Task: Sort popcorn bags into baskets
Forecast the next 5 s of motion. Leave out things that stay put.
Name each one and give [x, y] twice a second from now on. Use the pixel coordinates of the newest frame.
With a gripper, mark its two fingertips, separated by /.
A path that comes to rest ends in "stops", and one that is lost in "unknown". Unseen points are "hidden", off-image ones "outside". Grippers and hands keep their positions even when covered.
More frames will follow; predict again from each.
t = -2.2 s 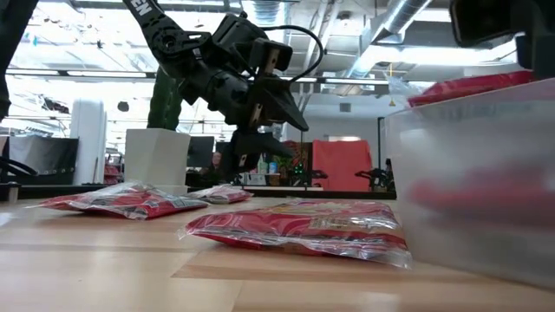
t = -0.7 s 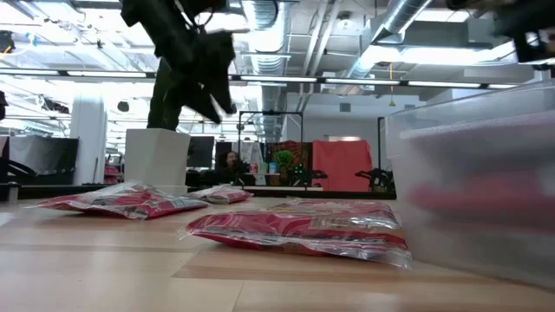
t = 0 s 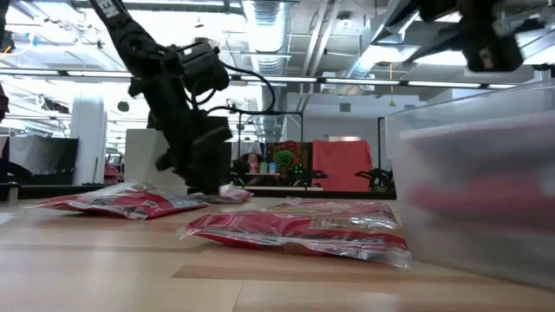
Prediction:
red popcorn bag: [218, 195] [248, 200] [250, 198] [263, 197] [269, 197] [270, 198] [273, 197] [273, 195] [278, 184] [355, 101] hidden
robot's left gripper: [212, 197]/[218, 196] [261, 197]/[267, 188] [218, 175]/[219, 173] [219, 207]/[219, 207] [220, 212]/[220, 212] [237, 182]/[238, 182] [238, 205]/[238, 205] [235, 208]/[235, 208] [240, 184]/[240, 184] [228, 89]/[228, 89] [216, 93]/[216, 93]
robot's right gripper: [386, 25]/[406, 61] [340, 81]/[359, 101] [306, 133]/[325, 151] [279, 173]/[299, 191] [279, 156]/[299, 175] [289, 169]/[309, 184] [294, 186]/[314, 199] [284, 197]/[299, 209] [289, 196]/[290, 197] [330, 98]/[330, 98] outside

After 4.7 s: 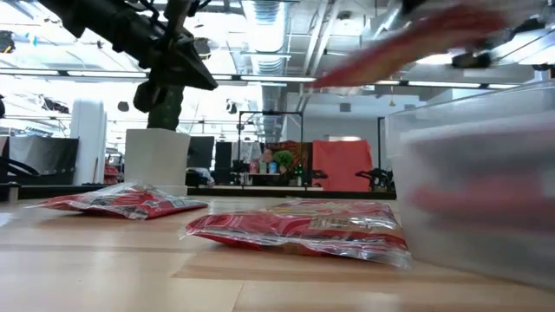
red popcorn bag: [300, 230] [300, 230] [300, 230] [300, 230] [297, 223] [291, 211] [288, 206] [288, 205] [287, 205] [287, 192] [352, 131]
robot's left gripper: [218, 85]/[218, 85] [217, 102]/[217, 102] [228, 83]/[230, 77] [281, 81]/[281, 80] [287, 209]/[287, 209] [269, 225]/[269, 225] [264, 227]/[264, 227] [263, 226]/[263, 226] [264, 225]/[264, 225] [266, 219]/[266, 219] [259, 115]/[259, 115]
robot's right gripper: [407, 45]/[407, 45] outside outside outside [542, 58]/[548, 81] [434, 79]/[451, 96] [356, 104]/[383, 124] [336, 155]/[369, 174] [306, 193]/[338, 214] [314, 196]/[316, 197] [355, 114]/[356, 115]

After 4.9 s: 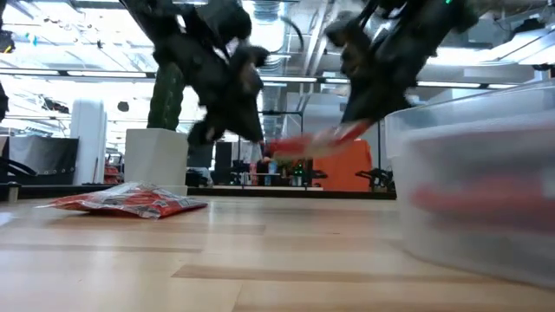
red popcorn bag: [493, 149] [493, 149] [493, 149] [493, 149] [493, 149] [493, 149] [493, 149] [493, 149] [493, 149] [493, 149] [493, 171]
red popcorn bag: [317, 143] [496, 83] hidden hidden hidden hidden hidden hidden hidden hidden hidden
red popcorn bag: [127, 201] [127, 201] [127, 201] [127, 201] [127, 201] [141, 200] [163, 201] [185, 197] [217, 151] [386, 35] [503, 81]
robot's left gripper: [262, 143]/[262, 143] [245, 51]/[245, 51] [238, 69]/[238, 67] [190, 98]/[196, 87] [127, 159]/[127, 159] [115, 203]/[115, 203] [142, 229]/[142, 229] [154, 228]/[154, 228] [182, 112]/[182, 112] outside [191, 13]/outside
robot's right gripper: [339, 136]/[340, 137] outside outside outside [471, 2]/[471, 42] [288, 80]/[307, 107] [232, 167]/[255, 193] [214, 188]/[235, 209] [225, 141]/[225, 141] [375, 14]/[375, 14] outside

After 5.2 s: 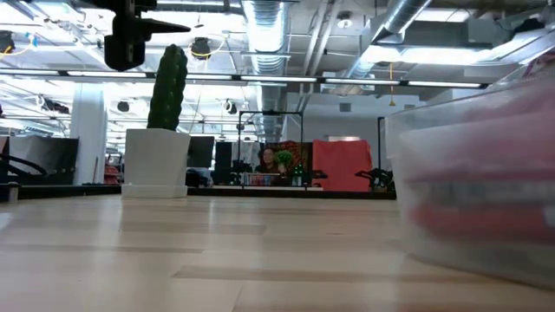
red popcorn bag: [512, 123] [507, 123] [498, 149] stops
robot's left gripper: [194, 25]/outside [190, 12]/outside outside outside [160, 75]/[162, 56] [152, 116]/[157, 101] [146, 132]/[151, 117] stops
robot's right gripper: outside outside outside outside outside outside/[463, 24] [468, 46]/[447, 69] stops

